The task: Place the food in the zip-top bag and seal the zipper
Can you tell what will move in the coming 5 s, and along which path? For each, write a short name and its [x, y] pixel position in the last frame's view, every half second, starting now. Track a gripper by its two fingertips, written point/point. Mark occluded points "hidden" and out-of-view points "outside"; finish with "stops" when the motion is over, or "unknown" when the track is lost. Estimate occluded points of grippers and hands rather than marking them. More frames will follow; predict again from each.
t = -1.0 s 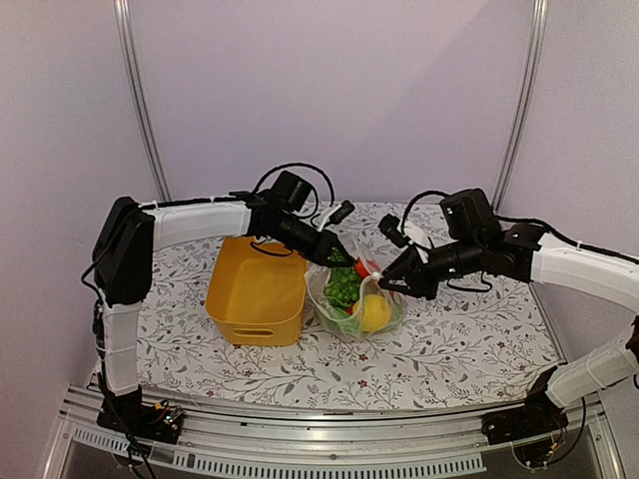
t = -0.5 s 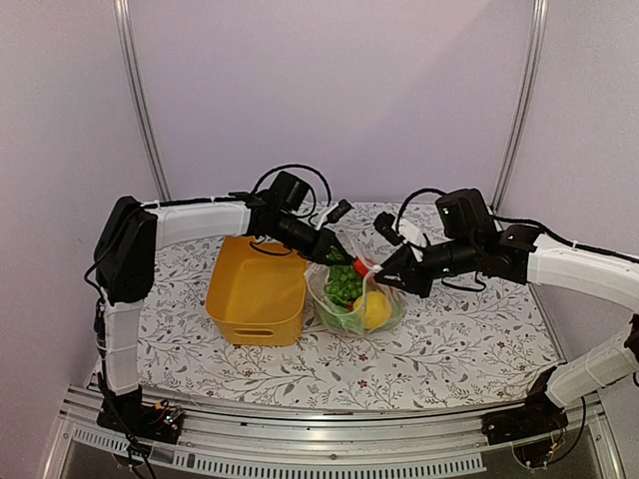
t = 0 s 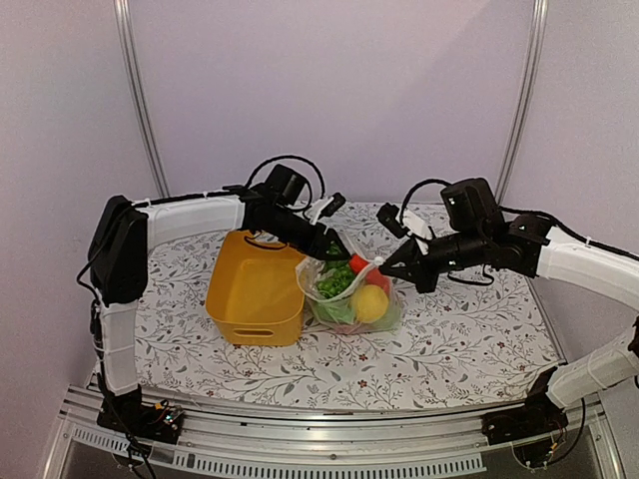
clear zip-top bag: [349, 287] [368, 301] [371, 304] [378, 308] [379, 308] [384, 312] [381, 309] [381, 310] [387, 313] [391, 316] [383, 312]
leafy green vegetable: [335, 276] [351, 269] [354, 275] [357, 284] [358, 281] [365, 282] [363, 285] [363, 288] [367, 302] [367, 310] [360, 298]
yellow lemon: [369, 303] [386, 312] [389, 315] [396, 318] [396, 319] stops
orange carrot: [371, 275] [394, 296] [398, 299] [405, 302] [405, 302] [411, 310] [409, 305] [410, 305] [414, 310] [419, 314] [412, 309]
red apple: [348, 318] [367, 338] [372, 342] [381, 346] [381, 347] [379, 349] [383, 348] [383, 349] [384, 351] [390, 355] [386, 351]
round green fruit: [385, 313] [405, 335] [410, 338] [419, 340] [420, 340] [420, 350] [423, 344] [423, 344] [424, 350] [432, 352] [428, 346]
green cucumber: [333, 310] [347, 318] [351, 322] [358, 327] [358, 328] [356, 326] [358, 329] stops
robot's left gripper: [335, 252]/[347, 256] [330, 181]/[349, 201] [382, 212]/[388, 235] [358, 238]/[369, 254] [343, 262]/[359, 274] [358, 272]/[371, 280] [357, 251]/[367, 259] [362, 261]/[365, 264] [372, 304]/[372, 304] [364, 296]/[376, 307] [358, 244]/[375, 265]
robot's right gripper: [381, 270]/[381, 270] [397, 266]/[397, 266] [404, 262]/[404, 262] [408, 268]/[408, 267] stops

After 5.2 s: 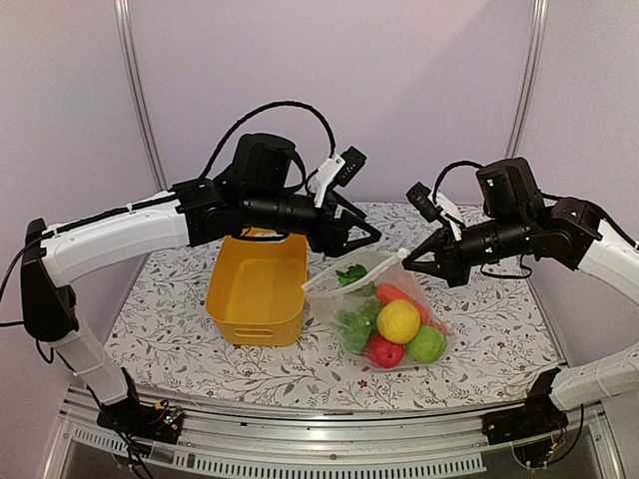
clear zip-top bag: [379, 309] [379, 310] [378, 311] [376, 311] [375, 310] [377, 305] [381, 300] [386, 299] [391, 297] [395, 296] [403, 294]
leafy green vegetable: [356, 291] [354, 293] [352, 294] [349, 294] [348, 293] [350, 296] [353, 301] [359, 300] [365, 300] [371, 298] [380, 294]
yellow lemon: [397, 321] [396, 321] [394, 321] [394, 321] [396, 319] [401, 312] [407, 306] [412, 304] [417, 302] [422, 300] [430, 298]
orange carrot: [408, 306] [407, 306] [405, 306] [403, 305] [401, 302] [399, 297] [400, 292] [404, 290] [408, 288] [412, 287] [416, 287]
red apple: [384, 349] [383, 349] [381, 349] [382, 349] [385, 347] [388, 341] [392, 335] [398, 332] [403, 330] [408, 328] [412, 327]
round green fruit: [425, 343] [424, 343] [423, 342] [422, 340] [423, 336] [423, 328] [426, 320] [430, 317] [434, 315] [437, 314] [439, 316]
green cucumber: [356, 331] [355, 332] [353, 333] [354, 334] [358, 334] [363, 330] [370, 326] [377, 324] [383, 322] [390, 319] [401, 313]
robot's left gripper: [364, 219]/[379, 237] [384, 223]/[392, 246] [394, 246]/[396, 259] [397, 252]/[397, 259] [394, 254]/[394, 256] [377, 260]/[377, 261] [350, 276]/[350, 277] [330, 285]/[331, 286] [327, 285]/[329, 289] [318, 272]/[325, 282] [300, 237]/[317, 248]
robot's right gripper: [404, 264]/[404, 264] [398, 264]/[398, 264] [399, 265]/[399, 265] [398, 266]/[398, 266] [401, 263]/[401, 263] [415, 249]/[415, 249] [428, 247]/[429, 247] [435, 244]/[435, 244] [436, 243]/[436, 243] [437, 239]/[438, 239] [428, 226]/[446, 216]

